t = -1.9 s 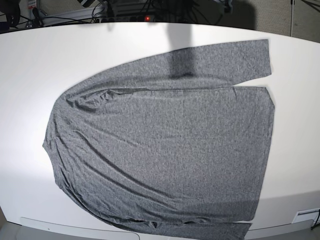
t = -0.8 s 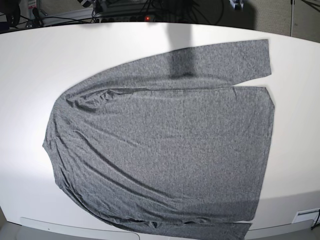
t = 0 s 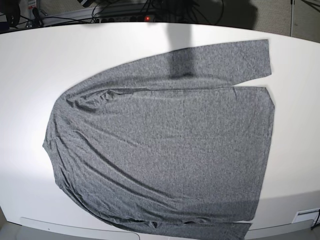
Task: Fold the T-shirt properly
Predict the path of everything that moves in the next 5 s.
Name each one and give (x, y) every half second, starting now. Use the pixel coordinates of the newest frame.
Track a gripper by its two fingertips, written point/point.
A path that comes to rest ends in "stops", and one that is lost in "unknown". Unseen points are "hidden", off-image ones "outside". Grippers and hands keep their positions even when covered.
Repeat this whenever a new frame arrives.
grey long-sleeved T-shirt: (167, 143) (167, 143) (167, 143) (167, 143) (166, 143) (166, 144) (166, 144) (166, 144) (166, 144) (166, 145) (165, 149)
robot's left gripper: outside (260, 29)/(254, 24) (267, 56)/(260, 45) (241, 46)/(236, 34) (243, 51)/(237, 40) (241, 43)/(240, 43) stops
robot's right gripper: outside (66, 11)/(59, 16) (58, 24)/(52, 30) (56, 35)/(50, 41) (56, 35)/(50, 41) (56, 35)/(50, 41) (66, 46)/(56, 59) (90, 57)/(85, 70) (90, 72)/(86, 85) (94, 70)/(91, 83) (93, 74)/(93, 74)

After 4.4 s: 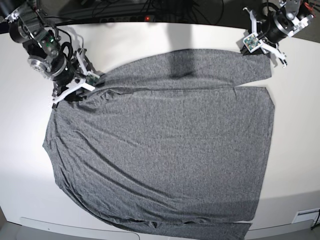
grey long-sleeved T-shirt: (166, 144) (165, 148) (164, 152) (162, 156) (162, 160) stops
robot's left gripper: (240, 44)/(239, 44) (240, 44)/(239, 44) (252, 70)/(251, 70) (258, 98)/(258, 98) (249, 115)/(249, 115) (249, 125)/(248, 124) (269, 134)/(263, 127) (264, 118)/(258, 111) (250, 87)/(247, 79) (252, 85)/(251, 83) (253, 84)/(252, 84)
robot's right gripper: (93, 71)/(89, 84) (93, 74)/(93, 75) (86, 86)/(86, 86) (88, 113)/(87, 113) (87, 128)/(86, 128) (88, 128)/(88, 128) (88, 134)/(80, 141) (85, 129)/(78, 137) (82, 122)/(76, 131) (85, 121)/(79, 130) (76, 115)/(70, 124)

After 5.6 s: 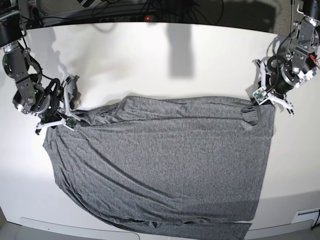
grey long-sleeved T-shirt: (162, 162) (162, 162) (162, 162) (162, 156) (163, 165) (165, 174) stops
robot's left gripper: (248, 85)/(248, 84) (248, 85)/(248, 84) (248, 85)/(248, 84) (246, 74)/(245, 73) (258, 111)/(258, 110) (270, 135)/(269, 134) (268, 141)/(268, 141) (265, 144)/(265, 143) (271, 150)/(264, 145) (262, 149)/(262, 149) (253, 137)/(253, 137)
robot's right gripper: (77, 108)/(71, 118) (80, 102)/(77, 112) (78, 108)/(78, 109) (68, 108)/(68, 108) (70, 130)/(69, 131) (75, 148)/(75, 148) (76, 157)/(75, 157) (74, 158)/(73, 158) (71, 163)/(64, 169) (77, 159)/(76, 159) (72, 145)/(72, 145)

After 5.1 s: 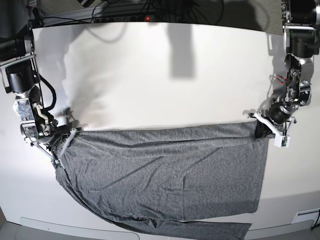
grey long-sleeved T-shirt: (166, 175) (165, 166) (157, 133) (153, 111) (151, 102) stops
robot's left gripper: (252, 135)/(252, 135) (245, 108)/(245, 108) (261, 78)/(260, 78) (257, 49)/(257, 49) (255, 39)/(255, 39) (286, 68)/(282, 66) (285, 126)/(280, 124) (265, 149)/(260, 148) (254, 147)/(249, 146) (242, 146)/(239, 145) (240, 147)/(240, 147)
robot's right gripper: (73, 143)/(73, 143) (72, 117)/(71, 118) (53, 80)/(52, 80) (43, 52)/(42, 52) (39, 50)/(38, 50) (30, 65)/(30, 66) (29, 106)/(19, 109) (28, 117)/(19, 119) (28, 117)/(19, 118) (28, 116)/(19, 118) (28, 135)/(18, 136)

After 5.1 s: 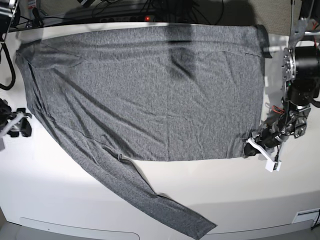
robot's left gripper: (239, 148)/(239, 148) (237, 146)/(236, 146) (237, 143)/(236, 143) stops
robot's right gripper: (35, 140)/(25, 143) (65, 166)/(54, 169) (83, 160)/(71, 164) (77, 155)/(66, 159) (72, 156)/(60, 160) (72, 152)/(60, 156) (74, 147)/(69, 148) (76, 156)/(65, 159) (64, 158)/(51, 160) (77, 147)/(67, 149) (77, 151)/(76, 151)

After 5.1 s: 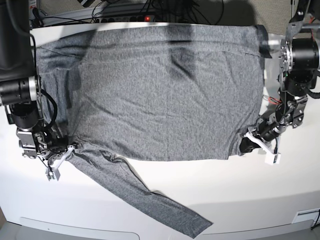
grey long-sleeved T-shirt: (150, 101) (150, 102) (149, 102) (146, 98) (142, 89) (139, 81) (138, 78) stops
robot's left gripper: (237, 142)/(236, 142) (237, 148)/(236, 148) (241, 152)/(240, 152) (245, 148)/(245, 148) (265, 130)/(264, 130) (266, 97)/(266, 97) (265, 78)/(264, 78) (271, 85)/(259, 79) (263, 92)/(251, 87) (252, 88)/(239, 83) (252, 88)/(239, 83)
robot's right gripper: (76, 151)/(75, 151) (75, 154)/(74, 154) (56, 160)/(56, 160) (52, 139)/(52, 140) (32, 123)/(32, 123) (31, 97)/(30, 98) (38, 88)/(38, 88) (38, 117)/(26, 120) (71, 158)/(59, 159) (91, 177)/(78, 178) (90, 158)/(77, 160)

